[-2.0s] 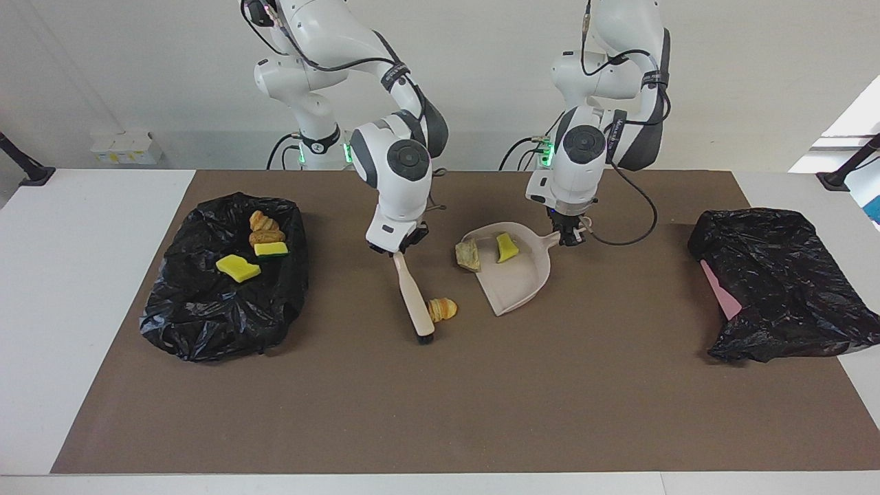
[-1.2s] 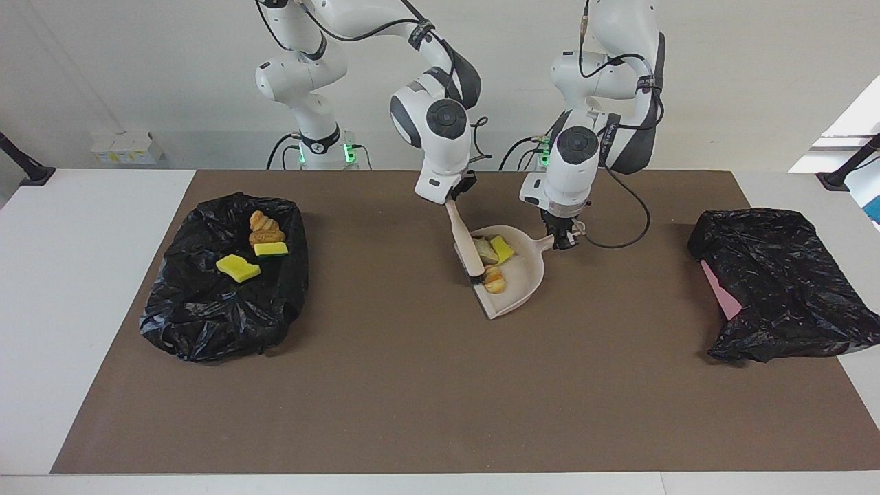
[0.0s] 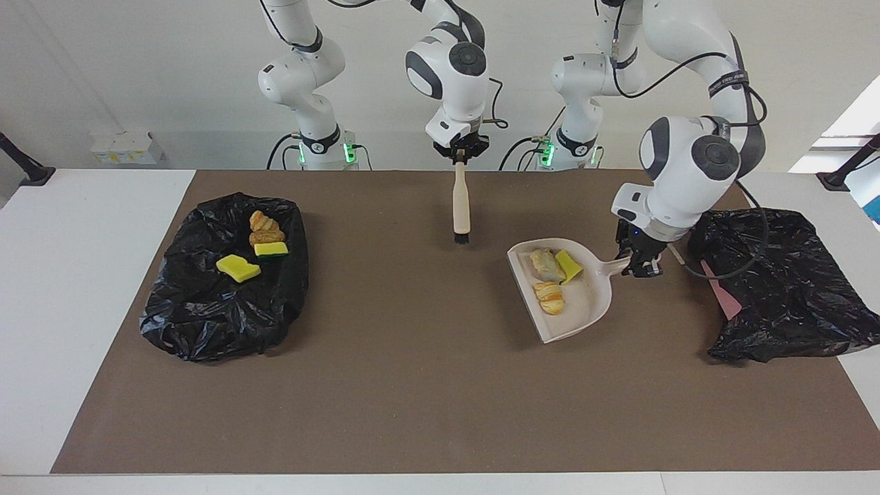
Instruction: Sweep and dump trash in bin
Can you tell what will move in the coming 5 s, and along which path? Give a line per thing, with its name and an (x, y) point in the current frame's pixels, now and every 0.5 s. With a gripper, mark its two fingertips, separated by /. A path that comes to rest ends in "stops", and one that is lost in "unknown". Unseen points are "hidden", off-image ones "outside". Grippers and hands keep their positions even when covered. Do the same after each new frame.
beige dustpan: (562, 286) (633, 260) (708, 240) (785, 238) (830, 242) (856, 242) (868, 236) (858, 232) (831, 227) (776, 229) (701, 241)
golden croissant piece: (549, 297) (615, 273) (692, 254) (767, 253) (782, 269) (755, 291) stops
tan pastry piece: (545, 264) (613, 240) (689, 222) (761, 221) (784, 230) (771, 248) (749, 263) stops
yellow sponge piece: (568, 265) (637, 242) (712, 222) (785, 219) (818, 225) (812, 238) (797, 256) (803, 266) stops
robot's left gripper: (621, 261)/(627, 273) (695, 242)/(701, 255) (777, 220)/(783, 233) (862, 206)/(871, 217) outside outside outside outside outside (831, 165)/(846, 173) (731, 178)/(746, 185)
robot's right gripper: (455, 163)/(464, 163) (461, 160)/(470, 160) (461, 162)/(470, 162) (457, 169)/(482, 169) (430, 172)/(467, 174) (341, 169)/(384, 171) (280, 160)/(327, 169) (256, 164)/(304, 173) stops

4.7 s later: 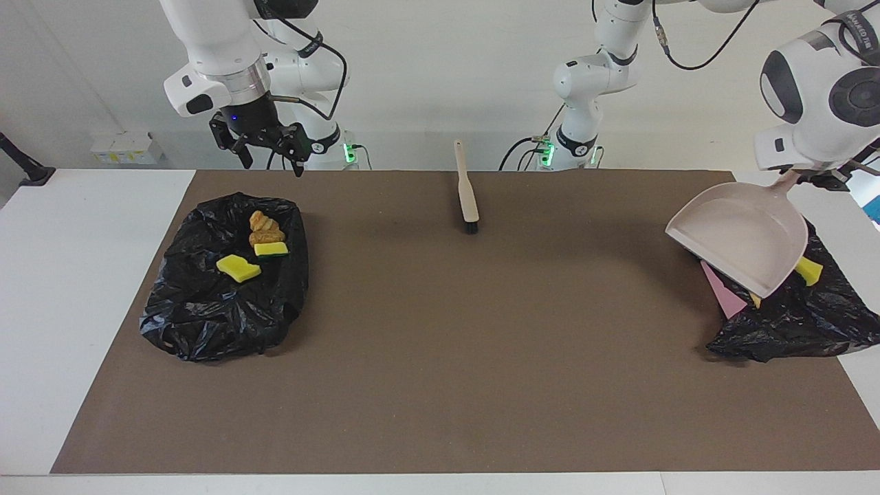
beige dustpan: (743, 232) (667, 249) (596, 253) (533, 265) (484, 286) (466, 298) stops
robot's left gripper: (787, 170)/(803, 178) (691, 184)/(706, 190) (604, 190)/(618, 194) (534, 200)/(548, 203) (477, 230)/(490, 232) (459, 248)/(474, 249) (479, 244)/(516, 246) (563, 270)/(601, 270) (645, 265)/(687, 265) (682, 221)/(727, 219) (685, 188)/(731, 187)

